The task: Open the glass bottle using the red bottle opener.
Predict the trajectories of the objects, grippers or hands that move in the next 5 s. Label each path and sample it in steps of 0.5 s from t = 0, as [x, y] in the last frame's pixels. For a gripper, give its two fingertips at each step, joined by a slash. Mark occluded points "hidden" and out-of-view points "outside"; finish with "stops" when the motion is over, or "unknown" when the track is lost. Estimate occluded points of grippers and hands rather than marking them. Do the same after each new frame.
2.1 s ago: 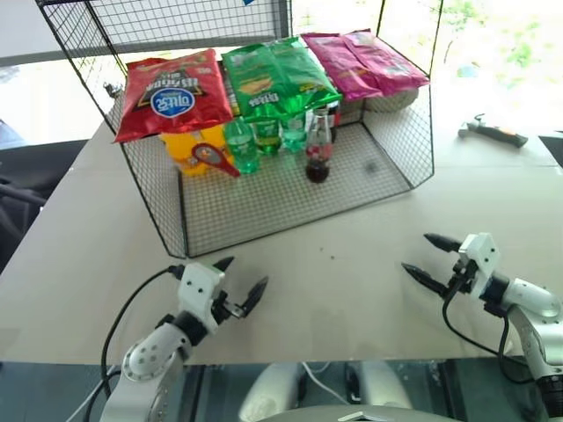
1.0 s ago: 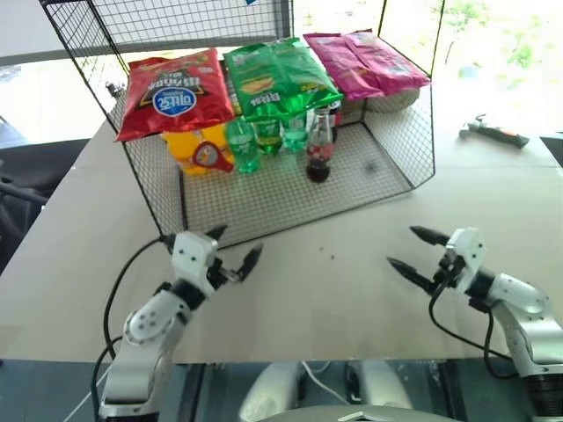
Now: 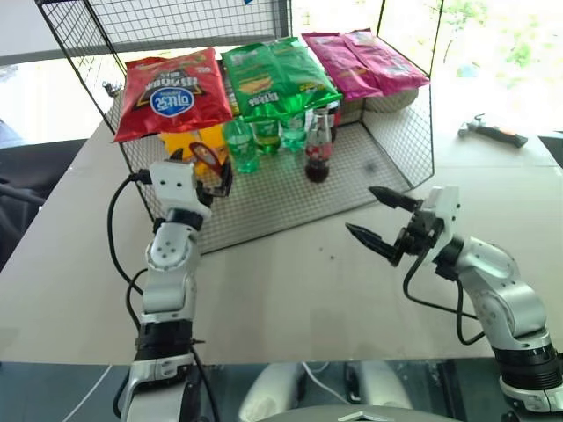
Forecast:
red bottle opener: [207, 159] [194, 156] [182, 153] [186, 158] [204, 165] [267, 167] [314, 188] [329, 201] [335, 201] [363, 192] [398, 181]
left gripper: [181, 149]/[229, 156] [181, 148]/[205, 152] [175, 149]/[184, 153] [173, 149]/[179, 154] [196, 156]/[201, 161] [273, 164]/[279, 166] [324, 187]/[329, 192] [340, 200]/[344, 205] [347, 205]/[352, 209] [324, 200]/[338, 208] [294, 193]/[319, 207]
right gripper: [369, 188]/[346, 223] [369, 189]/[345, 224] [369, 191]/[346, 226] [369, 192]/[345, 226] [369, 192]/[346, 225] [369, 192]/[346, 225] [335, 227]/[324, 250] [333, 233]/[332, 257] [337, 229]/[334, 238] [362, 216]/[358, 223] [391, 200]/[386, 204]

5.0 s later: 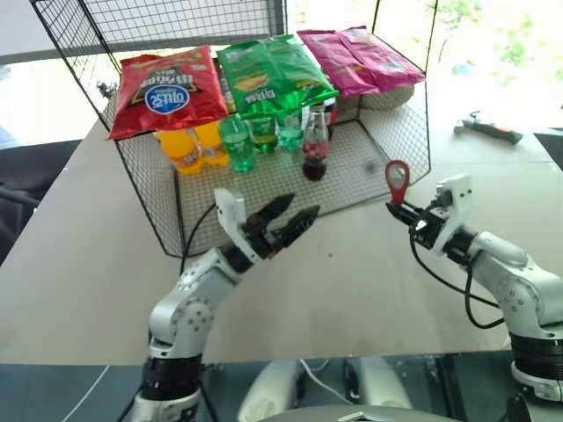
red bottle opener: [398, 181] [403, 169] [398, 168] [398, 167] [399, 166] [399, 166] [400, 162] [403, 155] [402, 155] [400, 156] [382, 158]
glass cola bottle: [313, 146] [313, 146] [313, 146] [313, 146] [315, 145] [317, 147] [317, 165] [314, 193] [314, 206] stops
red metal bottle cap: [315, 106] [315, 106] [315, 106] [315, 106] [315, 106] [318, 107] [318, 126] [315, 155] [316, 168] stops
left gripper: [294, 193]/[319, 207] [272, 146]/[307, 163] [284, 128]/[319, 147] [295, 123]/[327, 138] [302, 119]/[331, 133] [307, 124]/[335, 137] [307, 144]/[337, 159] [306, 171]/[336, 191] [307, 178]/[340, 203] [311, 167]/[345, 198] [312, 167]/[340, 190]
right gripper: [391, 200]/[386, 204] [395, 188]/[390, 192] [390, 186]/[384, 191] [391, 186]/[385, 190] [391, 184]/[385, 188] [391, 183]/[385, 188] [392, 180]/[386, 184] [396, 174]/[389, 178] [395, 174]/[387, 178] [393, 175]/[386, 179] [379, 176]/[372, 181]

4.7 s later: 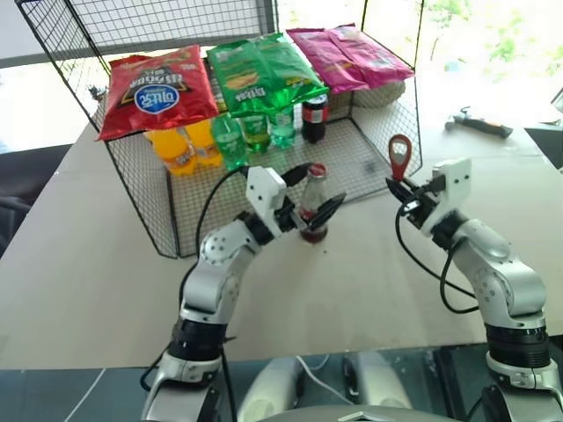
red bottle opener: [399, 156] [371, 160] [349, 160] [333, 169] [322, 173] [318, 174] [320, 169] [321, 163] [328, 144] [343, 137] [358, 143]
red metal bottle cap: [318, 170] [317, 171] [316, 171] [316, 172] [312, 172] [311, 171] [314, 169] [316, 166] [296, 220] [281, 257] [280, 257]
left gripper: [312, 163]/[346, 193] [311, 170]/[337, 187] [310, 172]/[333, 184] [310, 173]/[333, 185] [305, 174]/[329, 185] [304, 174]/[327, 185] [305, 172]/[329, 183] [312, 173]/[336, 183] [315, 172]/[338, 184] [311, 179]/[337, 198] [305, 193]/[335, 221]
right gripper: [392, 175]/[385, 179] [370, 177]/[363, 182] [354, 173]/[347, 180] [346, 168]/[342, 177] [336, 163]/[334, 174] [331, 165]/[330, 175] [334, 155]/[333, 166] [336, 143]/[334, 154] [346, 124]/[343, 135] [358, 127]/[354, 137] [368, 147]/[362, 154]

